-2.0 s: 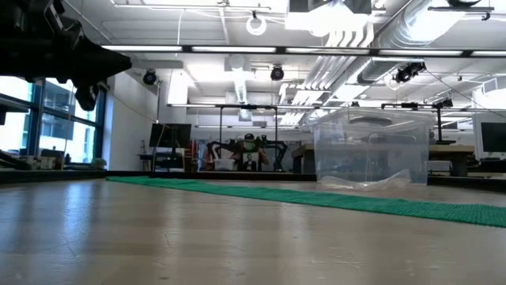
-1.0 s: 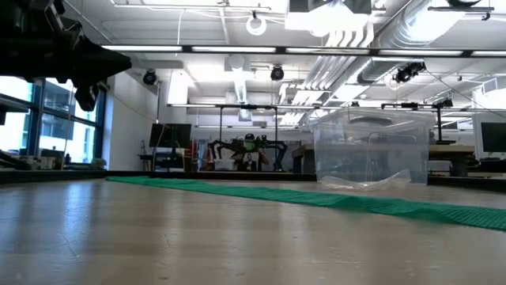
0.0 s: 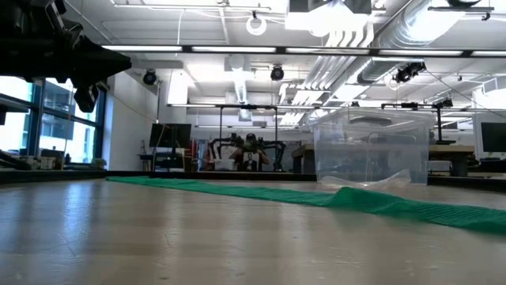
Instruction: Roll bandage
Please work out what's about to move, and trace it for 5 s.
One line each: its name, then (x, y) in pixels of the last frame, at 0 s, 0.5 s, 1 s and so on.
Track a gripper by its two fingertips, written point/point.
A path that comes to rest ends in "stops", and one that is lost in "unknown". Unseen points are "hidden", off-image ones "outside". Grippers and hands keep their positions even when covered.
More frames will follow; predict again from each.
green bandage: (340, 199) (340, 199) (340, 199) (341, 199) (344, 201) (349, 203) (353, 207) (356, 208) (357, 207) (329, 144) (295, 104)
left gripper: (130, 59)/(131, 66) (130, 59)/(131, 66) (130, 59)/(131, 66) (130, 59)/(132, 66) (130, 59)/(132, 66) (130, 59)/(132, 66) (130, 59)/(132, 66) (130, 59)/(132, 66) (122, 21)/(124, 27) outside outside

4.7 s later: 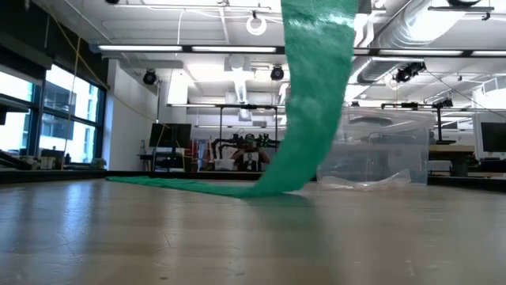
green bandage: (311, 107) (284, 102) (257, 97) (237, 94) (243, 94) (250, 95) (253, 95) (247, 92) (238, 90) (222, 91) (206, 91)

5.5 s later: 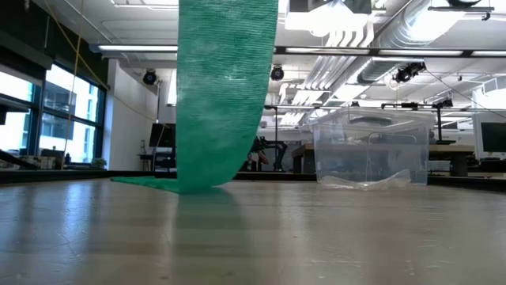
green bandage: (221, 89) (224, 90) (234, 91) (235, 91) (234, 90) (233, 90) (230, 89) (227, 89) (223, 89) stops

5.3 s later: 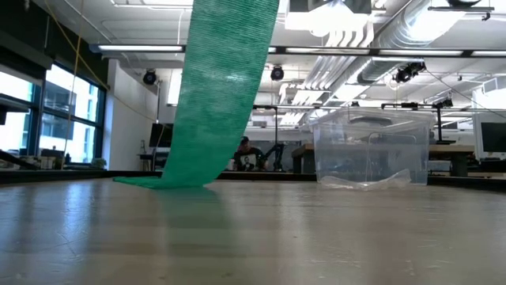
green bandage: (218, 89) (211, 88) (208, 88) (214, 88) (212, 88) (204, 88) (203, 88) (205, 88) (206, 88) stops

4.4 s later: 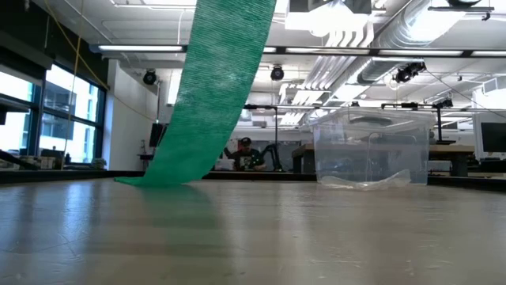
green bandage: (214, 89) (213, 89) (199, 88) (184, 88) (184, 88) (188, 88) (197, 89) (191, 88) (183, 88) (172, 88) (177, 88)

